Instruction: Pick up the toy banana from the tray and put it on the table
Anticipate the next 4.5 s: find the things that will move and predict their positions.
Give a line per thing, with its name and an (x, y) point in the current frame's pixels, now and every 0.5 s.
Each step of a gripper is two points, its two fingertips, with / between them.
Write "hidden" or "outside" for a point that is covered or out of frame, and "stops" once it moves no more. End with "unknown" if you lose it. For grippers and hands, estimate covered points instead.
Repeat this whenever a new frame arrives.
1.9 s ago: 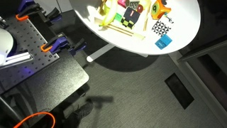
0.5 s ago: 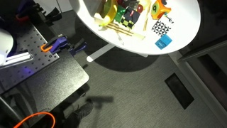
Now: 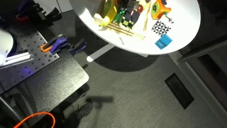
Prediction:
yellow toy banana: (110, 14) (109, 10) (108, 7) (104, 2) hidden (88, 0) (91, 7) (89, 7) stops
robot gripper: (124, 8)/(106, 1) (122, 6)/(107, 1) (120, 4)/(109, 0) outside outside outside outside outside outside outside

